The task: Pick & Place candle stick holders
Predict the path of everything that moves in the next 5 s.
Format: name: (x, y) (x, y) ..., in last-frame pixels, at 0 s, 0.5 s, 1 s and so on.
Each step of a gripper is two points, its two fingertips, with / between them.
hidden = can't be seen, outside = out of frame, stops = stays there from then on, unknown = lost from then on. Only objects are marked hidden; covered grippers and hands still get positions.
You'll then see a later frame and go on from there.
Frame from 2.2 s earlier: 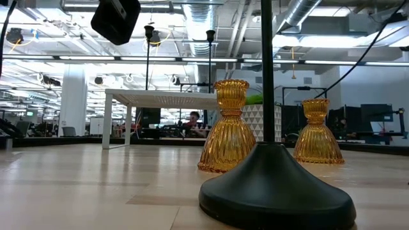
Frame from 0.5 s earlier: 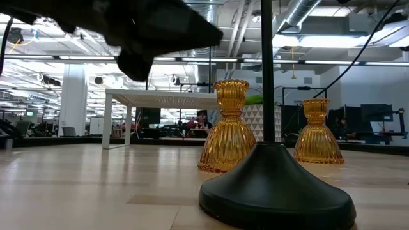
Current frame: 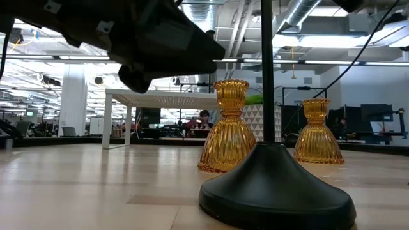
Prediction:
amber glass candlestick holder: (230, 127) (233, 127) (235, 127) (237, 128) (238, 128) (238, 128) (232, 115) (218, 82) (204, 49) (187, 14) (174, 37)
robot's left gripper: (210, 47)/(215, 29) (210, 79)/(220, 60) (226, 98)/(238, 73) (232, 100)/(247, 73) (248, 101)/(266, 74) (248, 101)/(263, 78) (250, 99)/(260, 85) (248, 101)/(257, 90) (223, 62)/(229, 50) outside (175, 34)/(182, 31)

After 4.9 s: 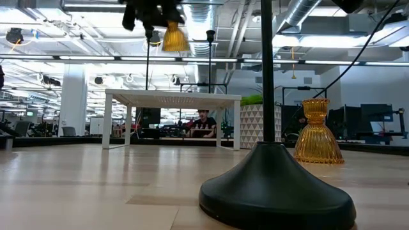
amber glass candlestick holder: (174, 32) (173, 59) (168, 64) (163, 71) (162, 76) (163, 77) (164, 78) (166, 79) (167, 79) stops
robot's left gripper: (175, 26)/(183, 22) (174, 51)/(182, 49) (168, 58)/(177, 56) (162, 69)/(171, 68) (163, 74)/(172, 73) (167, 80)/(175, 78) (167, 83)/(176, 81) (165, 82)/(180, 79) (168, 79)/(185, 74) (166, 55)/(182, 47) (185, 64)/(194, 57)

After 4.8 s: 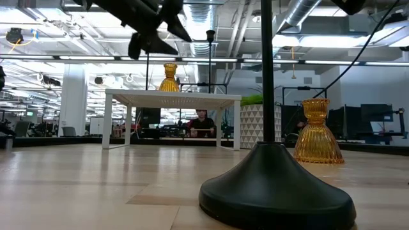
robot's left gripper: (178, 52)/(190, 40) (190, 76)/(193, 74) (188, 77)/(188, 77) (184, 80)/(184, 80) (197, 65)/(197, 65) outside outside outside outside outside outside
robot's right gripper: outside outside outside outside outside outside (362, 12)/(362, 12) (357, 27)/(357, 27) (336, 81)/(335, 81) (333, 85)/(318, 88) (315, 114)/(307, 112)

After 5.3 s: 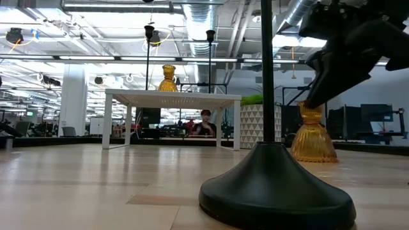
amber glass candlestick holder: (313, 132) (312, 130) (274, 86) (235, 42) (218, 59) (204, 71) (201, 75) (200, 78) (199, 80) (203, 80) (203, 80)
robot's left gripper: outside outside outside outside outside outside (149, 11)/(149, 10) stops
robot's right gripper: (310, 111)/(309, 111) (309, 104)/(309, 104) (282, 48)/(282, 48) (242, 21)/(242, 21) (222, 45)/(222, 45) (205, 50)/(205, 50) (204, 57)/(204, 57) (200, 65)/(200, 65) (199, 66)/(199, 66) (199, 67)/(199, 66) (194, 47)/(194, 46)

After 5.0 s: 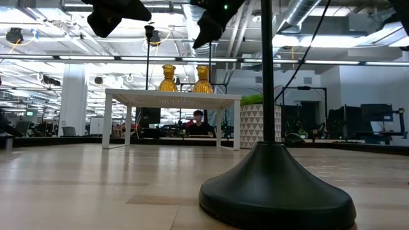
robot's left gripper: (148, 12)/(148, 11) (148, 13)/(148, 13) (150, 17)/(150, 16) (152, 20)/(152, 20) (163, 42)/(163, 42) (175, 32)/(175, 32) (180, 54)/(180, 54) (174, 61)/(174, 61) (174, 66)/(174, 66) (173, 64)/(173, 64) (167, 64)/(167, 64)
robot's right gripper: (194, 47)/(194, 46) (197, 38)/(197, 38) (204, 21)/(204, 21) (226, 18)/(226, 18) (252, 28)/(252, 28) (263, 37)/(263, 37) (264, 41)/(264, 41) stops

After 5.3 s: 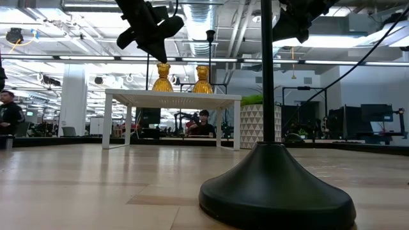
robot's left gripper: (166, 65)/(166, 65) (166, 65)/(166, 65) (166, 64)/(166, 64) (165, 64)/(165, 64) (165, 57)/(165, 57) (190, 20)/(190, 20) outside outside outside outside (237, 9)/(237, 9)
robot's right gripper: (264, 42)/(264, 42) (264, 42)/(264, 42) (264, 42)/(264, 42) (264, 42)/(264, 42) (264, 41)/(264, 41) (263, 41)/(263, 41) (261, 36)/(261, 36) (260, 30)/(260, 30) (280, 24)/(280, 24) (284, 20)/(284, 20) (284, 20)/(284, 20)

